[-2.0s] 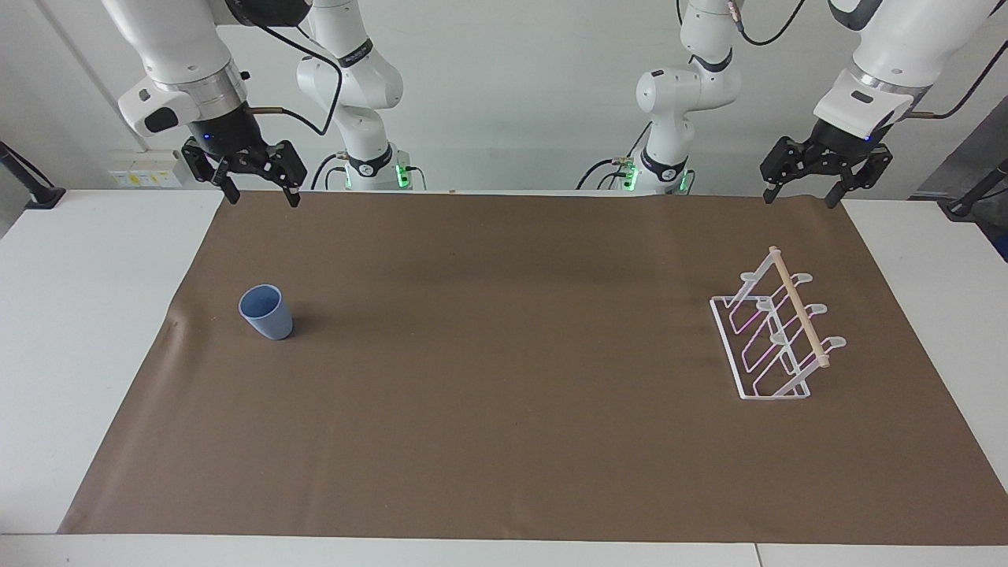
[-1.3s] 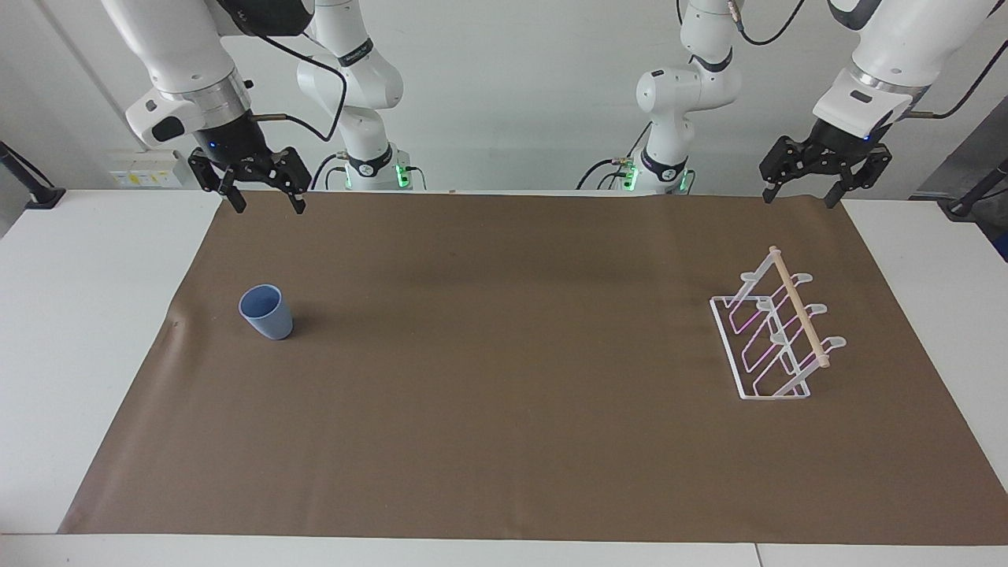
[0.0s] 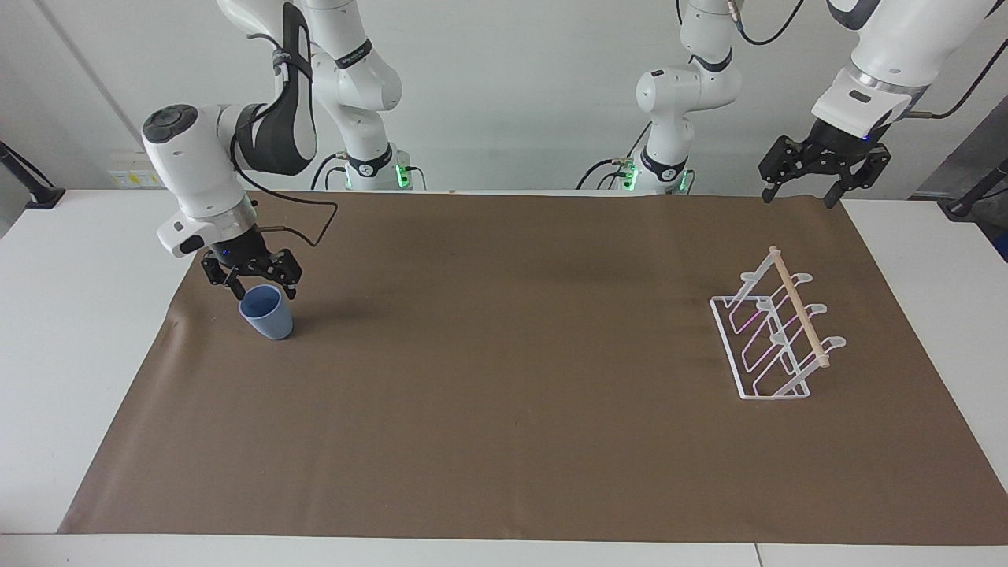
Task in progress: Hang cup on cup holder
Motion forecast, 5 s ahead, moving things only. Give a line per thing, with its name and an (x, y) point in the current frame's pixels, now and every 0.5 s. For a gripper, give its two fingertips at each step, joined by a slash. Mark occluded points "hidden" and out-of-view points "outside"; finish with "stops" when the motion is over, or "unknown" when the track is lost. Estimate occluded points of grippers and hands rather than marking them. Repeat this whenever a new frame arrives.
blue plastic cup: (266, 312) (266, 312) (266, 312) (266, 312) (269, 311) (276, 310) (276, 313) (310, 322) (375, 330) (426, 322) (453, 313)
robot's left gripper: (770, 199)/(828, 203) (769, 199)/(827, 203) (768, 199)/(826, 203) (768, 199)/(825, 203) (765, 200)/(823, 204) (766, 200)/(824, 204) (761, 200)/(817, 203) (763, 199)/(819, 203) (763, 200)/(816, 198) (749, 200)/(786, 191) (728, 196)/(741, 177)
robot's right gripper: (245, 294)/(293, 294) (249, 312)/(295, 311) (264, 313)/(308, 312) (279, 309)/(311, 308) (291, 307)/(304, 307) (295, 306)/(298, 306) (295, 310)/(299, 310) (320, 321)/(324, 321) (381, 322)/(385, 322) (434, 312)/(437, 311) (473, 294)/(475, 293)

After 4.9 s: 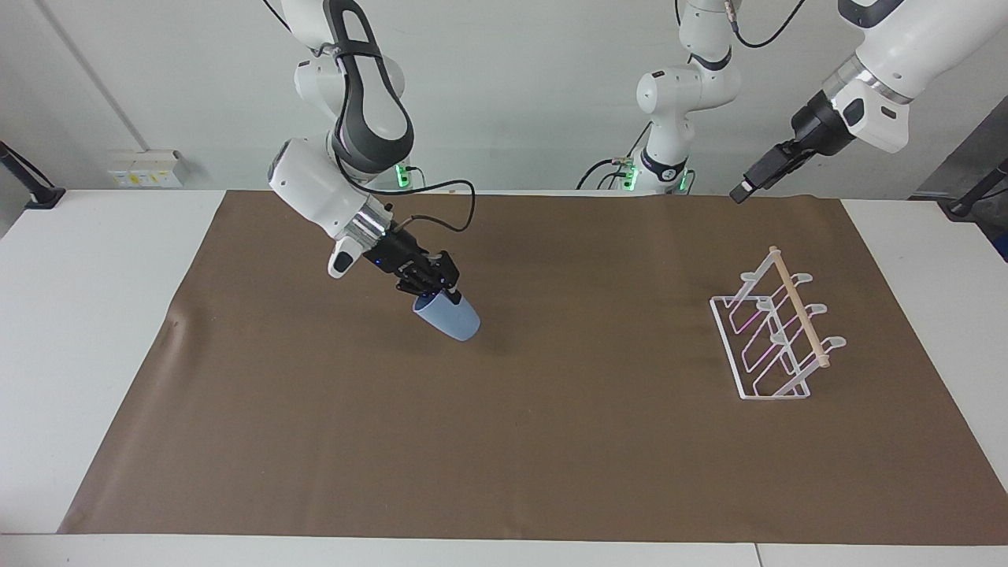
blue plastic cup: (447, 315) (498, 292) (541, 265) (571, 244) (594, 227) (596, 224) (594, 225) (596, 224) (600, 224) (625, 234) (680, 256)
robot's left gripper: (731, 197)/(747, 179) (702, 198)/(697, 172) (665, 227)/(657, 198) (637, 240)/(629, 211) (614, 250)/(609, 221) (614, 247)/(609, 218) (609, 244)/(606, 221) (610, 244)/(607, 221) (615, 245)/(612, 222) (636, 253)/(633, 232) (692, 271)/(698, 250)
robot's right gripper: (470, 296)/(473, 294) (509, 274)/(511, 272) (545, 247)/(547, 244) (575, 226)/(577, 222) (595, 207)/(597, 204) (597, 205)/(599, 202) (596, 207)/(597, 203) (596, 206)/(598, 203) (593, 210)/(596, 202) (568, 224)/(580, 195) (561, 228)/(579, 195)

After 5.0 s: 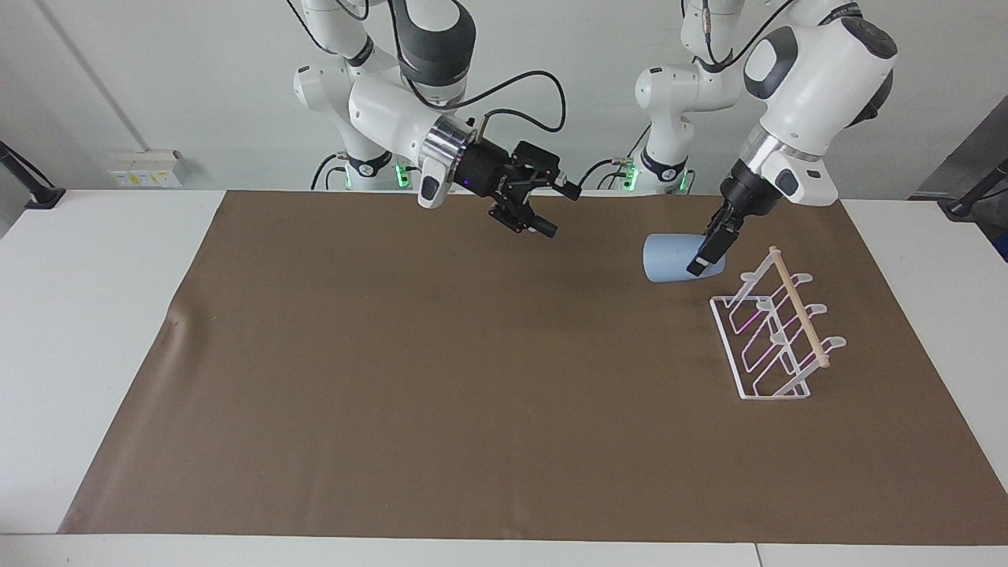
blue plastic cup: (682, 257) (724, 248) (785, 287) (800, 325) (793, 336) (783, 337) (775, 342) (758, 354) stops
robot's left gripper: (693, 271)/(699, 251) (728, 259)/(746, 238) (797, 298)/(812, 276) (808, 334)/(825, 311) (798, 348)/(817, 326) (785, 349)/(806, 328) (784, 349)/(813, 323) (786, 340)/(818, 314) (777, 283)/(823, 266) (762, 238)/(815, 231) (784, 207)/(840, 206)
robot's right gripper: (560, 229)/(579, 195) (531, 249)/(568, 210) (456, 281)/(500, 248) (375, 295)/(420, 269) (284, 293)/(338, 276) (267, 245)/(326, 241) (249, 218)/(309, 218) (232, 227)/(290, 229) (236, 231)/(292, 233) (257, 229)/(314, 228) (232, 226)/(288, 229)

